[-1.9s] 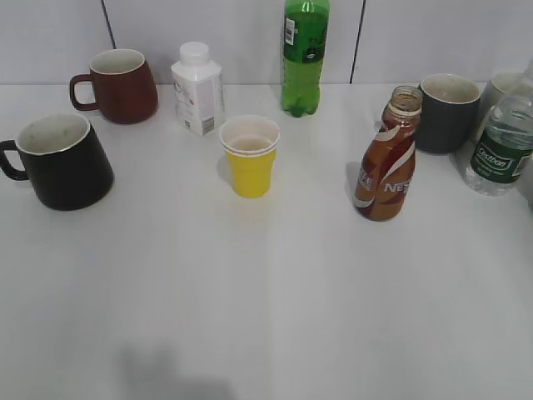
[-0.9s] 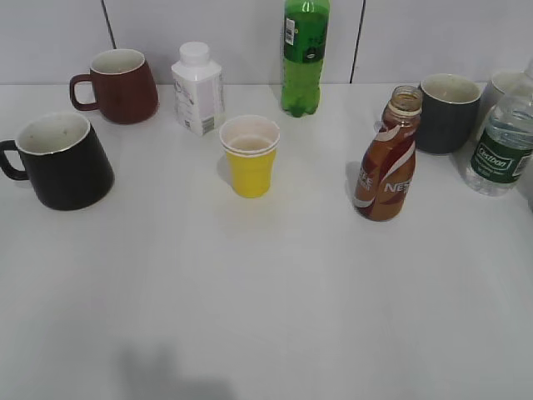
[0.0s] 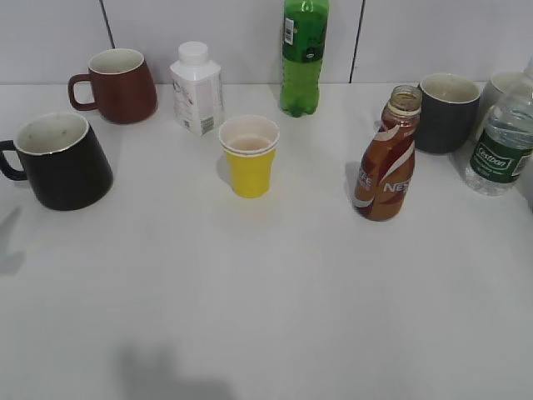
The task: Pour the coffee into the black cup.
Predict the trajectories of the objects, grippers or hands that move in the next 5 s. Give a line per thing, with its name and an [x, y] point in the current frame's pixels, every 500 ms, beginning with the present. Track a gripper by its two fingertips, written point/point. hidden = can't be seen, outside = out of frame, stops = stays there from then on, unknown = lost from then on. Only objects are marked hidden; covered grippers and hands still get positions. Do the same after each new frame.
black mug with white interior: [62, 162] [62, 162] [62, 162] [62, 162] [62, 162] [63, 160] [64, 156] [65, 153] [73, 152] [85, 147] [108, 142]
robot's left gripper: outside outside outside/[0, 174] outside/[14, 164] outside/[20, 161] outside/[28, 158] [19, 142]/[38, 143] [25, 136]/[40, 139] [36, 131]/[51, 135] [61, 131]/[64, 132] [76, 104]/[78, 104]

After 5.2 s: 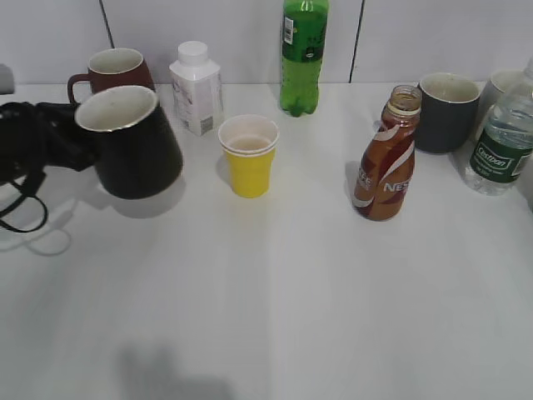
black mug with white interior: [128, 143] [157, 165] [159, 170] [159, 168] [159, 168] [159, 168] [159, 168] [160, 171] [172, 180] [227, 184] [290, 194]
brown Nescafe coffee bottle: [387, 158] [387, 158] [387, 158] [387, 158] [387, 158] [387, 158] [388, 157] [389, 154] [396, 144] [423, 92] [437, 61]
robot's left gripper: [111, 109]/[113, 110] [153, 132]/[154, 134] [149, 127]/[151, 129] [149, 127]/[151, 129] [149, 127]/[151, 129] [149, 127]/[151, 129] [149, 128]/[151, 129] [149, 128]/[151, 129] [165, 136]/[167, 138] [226, 132]/[227, 134] [300, 130]/[301, 133]
robot's right gripper: outside outside outside outside [449, 158]/[505, 144] [381, 187]/[430, 173] [355, 188]/[399, 175] [353, 171]/[388, 161] [357, 167]/[393, 155] [393, 130]/[434, 98] [409, 97]/[442, 43]

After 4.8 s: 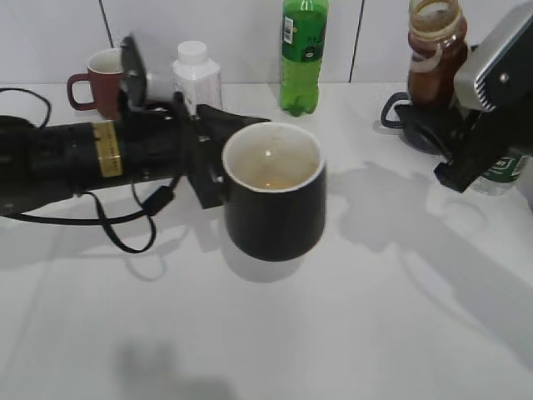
black mug with white interior: [272, 192] [317, 197] [322, 196] [328, 195] [334, 194] [333, 203] [332, 211] [332, 220] stops
brown Nescafe coffee bottle: [436, 63] [437, 57] [438, 62] [438, 66] [438, 71] [437, 72] [436, 74] [436, 75] stops
robot's left gripper: [275, 132]/[277, 134] [313, 134]/[314, 137] [323, 133]/[325, 135] [323, 131]/[325, 134] [324, 134]/[326, 136] [328, 145]/[329, 148] [329, 155]/[330, 157] stops
robot's right gripper: [404, 106]/[443, 59] [411, 86]/[435, 24] [416, 88]/[429, 24] [419, 87]/[425, 24] [421, 87]/[424, 24] [421, 87]/[424, 24] stops

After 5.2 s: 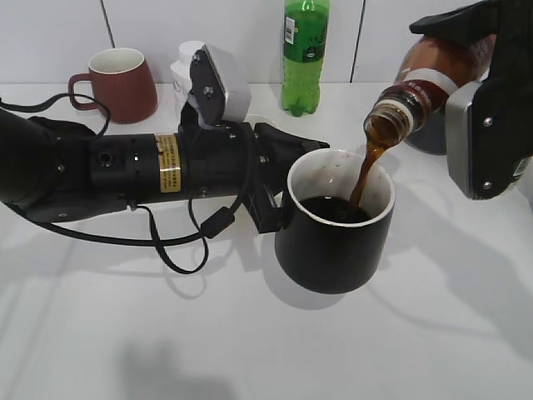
black mug with white interior: [331, 221] [331, 220] [332, 210] [332, 200] [240, 165] [105, 121] [84, 116] [88, 143] [90, 133] [90, 135] [92, 139]
brown Nescafe coffee bottle: [432, 77] [431, 78] [430, 58] [428, 39] [422, 27] [418, 24] [415, 20] stops
robot's left gripper: [329, 156]/[331, 158] [329, 156]/[331, 158] [329, 156]/[331, 159] [329, 141]/[331, 144] [233, 70]/[235, 72] [81, 77]/[83, 78] [50, 86]/[52, 86] [54, 121]/[57, 121] [54, 108]/[56, 109] [56, 112]/[58, 113] [58, 116]/[61, 117]
robot's right gripper: [424, 85]/[419, 25] [425, 84]/[418, 26] [412, 75]/[414, 11] [392, 63]/outside [379, 41]/[424, 7] [378, 38]/[423, 5] [375, 33]/outside stops

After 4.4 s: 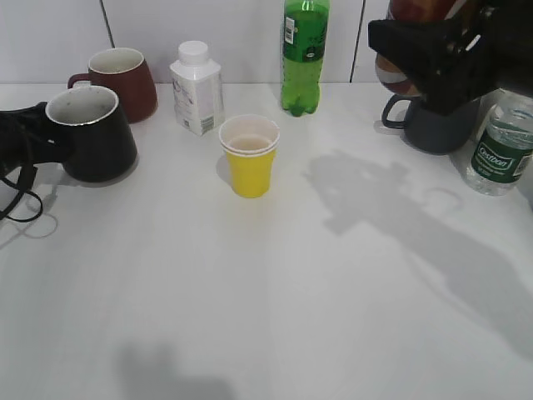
brown Nescafe coffee bottle: [414, 18] [414, 18] [414, 18] [414, 18] [414, 18] [407, 37] [399, 60] [372, 117] [360, 137] [361, 140] [362, 142]
robot's left gripper: [54, 109]/[57, 110] [58, 116]/[61, 117] [58, 116]/[61, 117] [60, 120]/[62, 120] [53, 117]/[67, 120] [35, 131]/[52, 133] [8, 127]/[27, 130] [28, 113]/[47, 119] stops
robot's right gripper: [375, 31]/outside [375, 31]/outside [375, 31]/outside [375, 31]/outside [375, 30]/outside [373, 34]/[417, 0] [355, 89]/[394, 68] [333, 148]/[366, 132] [327, 154]/[359, 138] [329, 160]/[361, 145] [328, 157]/[366, 141]

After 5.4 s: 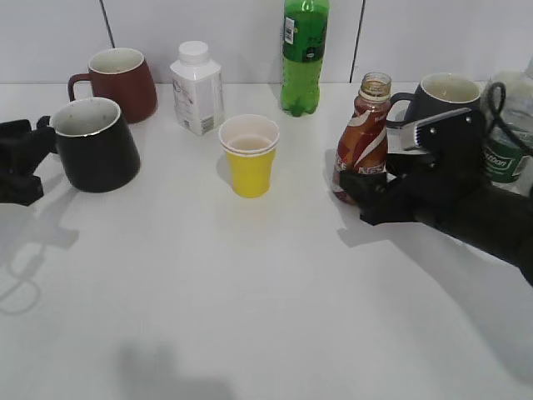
robot's left gripper: [30, 129]/[53, 136] [41, 176]/[72, 178] outside/[36, 183] outside outside stops
robot's right gripper: [345, 178]/[386, 164] [376, 193]/[420, 179] [449, 155]/[504, 148] outside outside stops

